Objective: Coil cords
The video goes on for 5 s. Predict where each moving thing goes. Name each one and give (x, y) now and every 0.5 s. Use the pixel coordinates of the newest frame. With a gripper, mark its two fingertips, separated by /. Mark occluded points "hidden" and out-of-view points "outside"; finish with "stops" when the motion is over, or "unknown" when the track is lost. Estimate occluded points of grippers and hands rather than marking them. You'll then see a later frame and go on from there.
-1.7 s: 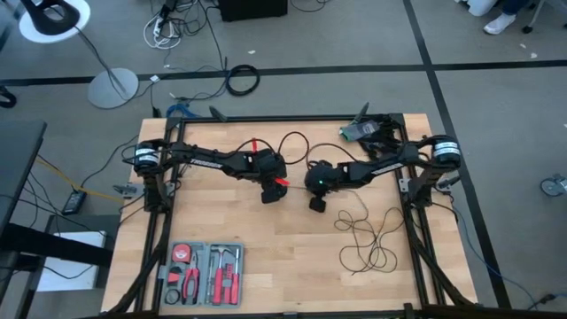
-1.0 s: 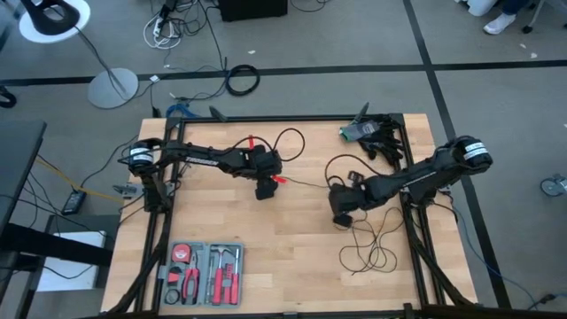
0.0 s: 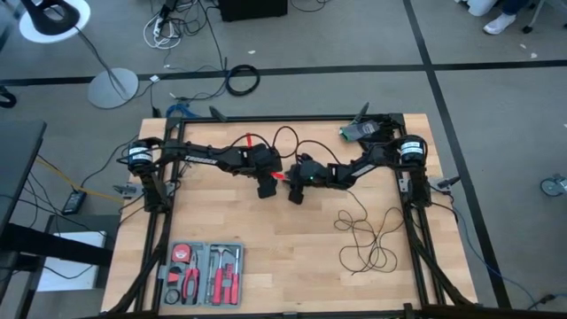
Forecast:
robot's left gripper: (271, 167)/(274, 178) (269, 164)/(272, 176) (265, 167)/(268, 178) (265, 168)/(268, 180) (265, 168)/(268, 180) (255, 166)/(258, 176) (260, 166)/(263, 177) (265, 167)/(268, 178) stops
robot's right gripper: (284, 181)/(287, 174) (286, 180)/(286, 180) (286, 182)/(286, 182) (311, 193)/(311, 193) (333, 201)/(333, 201) (363, 204)/(363, 204) (324, 196)/(325, 194) (307, 196)/(309, 189) (297, 208)/(298, 202) (304, 187)/(304, 187) (303, 161)/(303, 161)

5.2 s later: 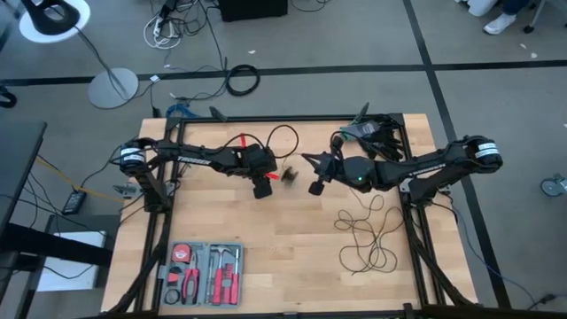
black spool: (289, 175) (291, 171) (281, 169) (281, 169) (281, 169) (284, 165) (278, 164) stops
robot's left gripper: (267, 167)/(270, 178) (264, 163)/(267, 173) (249, 164)/(254, 174) (249, 164)/(253, 174) (249, 164)/(254, 173) (247, 166)/(251, 175) (241, 165)/(246, 174) (241, 167)/(246, 176) (242, 168)/(248, 176) (242, 167)/(248, 176) (248, 171)/(252, 181)
robot's right gripper: (303, 155)/(303, 155) (300, 164)/(300, 164) (285, 191)/(285, 191) (288, 182)/(290, 177) (290, 172)/(292, 167) (279, 165)/(279, 164) (271, 170)/(271, 169) (265, 173)/(266, 169) (275, 181)/(276, 176) (313, 181)/(314, 177) (331, 189)/(332, 185)

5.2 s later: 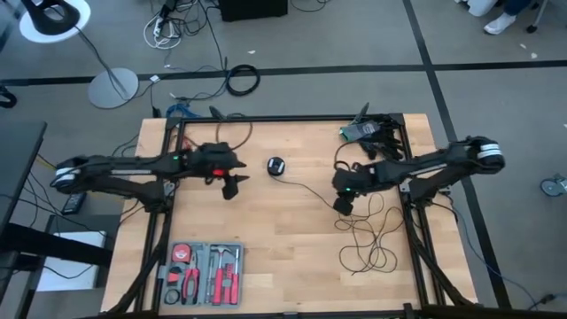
robot's left gripper: (247, 166)/(250, 177) (238, 179)/(239, 191) (229, 189)/(227, 201) (224, 181)/(223, 193) stops
robot's right gripper: (337, 193)/(338, 189) (341, 194)/(343, 190) (340, 193)/(341, 189) (343, 192)/(344, 188) (348, 194)/(348, 190) (349, 187)/(349, 183) (353, 183)/(353, 178) (349, 188)/(349, 184) (349, 189)/(349, 184) (347, 193)/(347, 189) (345, 193)/(345, 189)

